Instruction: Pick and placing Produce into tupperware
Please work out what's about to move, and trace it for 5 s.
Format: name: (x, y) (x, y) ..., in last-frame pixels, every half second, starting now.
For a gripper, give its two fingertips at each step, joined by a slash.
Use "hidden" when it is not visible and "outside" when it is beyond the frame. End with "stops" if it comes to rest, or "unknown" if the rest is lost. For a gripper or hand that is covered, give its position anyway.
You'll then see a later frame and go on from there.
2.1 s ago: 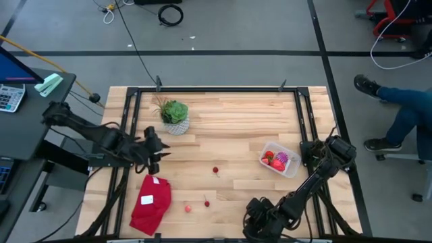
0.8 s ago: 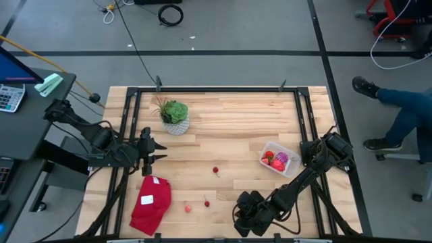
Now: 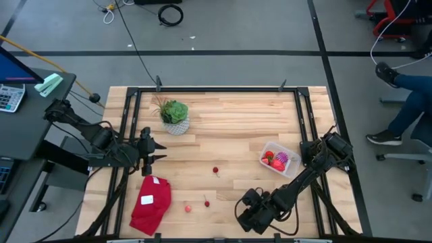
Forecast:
robot's right gripper: (243, 216)/(248, 212) (246, 212)/(250, 207) (248, 204)/(252, 199) (254, 206)/(258, 201) (259, 210)/(263, 205) (258, 205)/(261, 202) (258, 202)/(260, 200) (249, 186)/(251, 184) (264, 165)/(266, 163) (287, 171)/(290, 169) (288, 169)/(293, 167)

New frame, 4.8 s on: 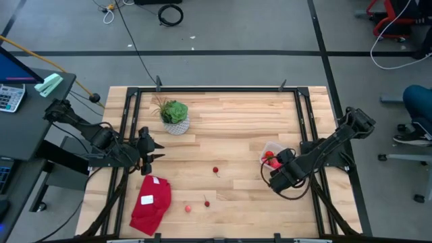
robot's right gripper: (291, 169)/(295, 168) (286, 168)/(292, 164) (247, 167)/(252, 163) (222, 179)/(226, 173) (219, 181)/(222, 175) (218, 181)/(220, 175) (217, 179)/(220, 173) (217, 176)/(218, 174) (218, 175)/(218, 175) (219, 162)/(219, 162) (264, 157)/(264, 157)

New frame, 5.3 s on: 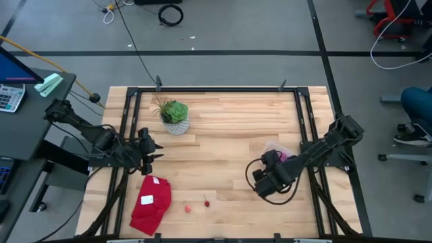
robot's right gripper: (273, 166)/(273, 166) (285, 167)/(285, 167) (281, 170)/(282, 169) (274, 170)/(277, 169) (240, 178)/(242, 176) (212, 191)/(214, 188) (205, 194)/(207, 191) (202, 195)/(205, 190) (201, 195)/(204, 190) stops

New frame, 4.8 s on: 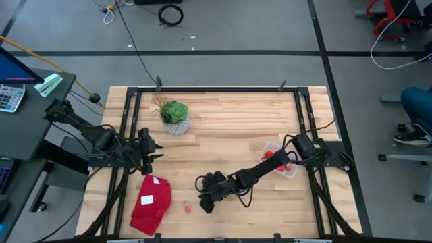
robot's right gripper: (199, 197)/(202, 192) (201, 194)/(202, 194) (210, 186)/(211, 186) (260, 154)/(260, 154) (279, 152)/(280, 152) (285, 153)/(287, 153) (285, 155)/(290, 153) (282, 156)/(286, 155) (253, 155)/(256, 153) (202, 194)/(203, 189) (191, 211)/(190, 202)

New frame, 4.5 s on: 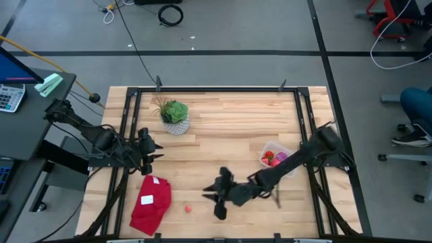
robot's right gripper: (202, 194)/(203, 189) (191, 211)/(190, 202) (186, 219)/(185, 208) (187, 212)/(186, 202) (189, 209)/(189, 201) (191, 204)/(191, 203) (196, 193)/(196, 192) (247, 159)/(248, 158) (282, 164)/(283, 163) (290, 160)/(292, 160) (288, 161)/(296, 160)

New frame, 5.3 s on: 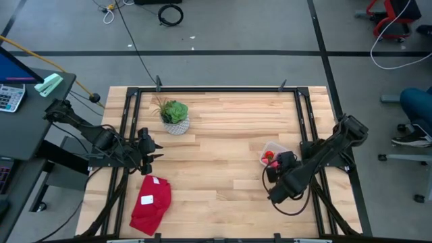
light red cherry: hidden hidden (289, 168) (289, 168) hidden hidden hidden hidden hidden hidden (294, 159)
clear plastic tupperware: (280, 159) (280, 159) (280, 159) (280, 159) (280, 155) (280, 152) (281, 153) (281, 153) (283, 152) (286, 151) (288, 151)
robot's right gripper: (285, 165)/(292, 163) (276, 176)/(277, 175) (274, 181)/(274, 181) (276, 179)/(276, 179) (272, 162)/(272, 162) (271, 149)/(271, 149) (276, 166)/(276, 166) (275, 166)/(275, 166) (279, 156)/(279, 156) (277, 142)/(277, 142) (268, 139)/(268, 138)

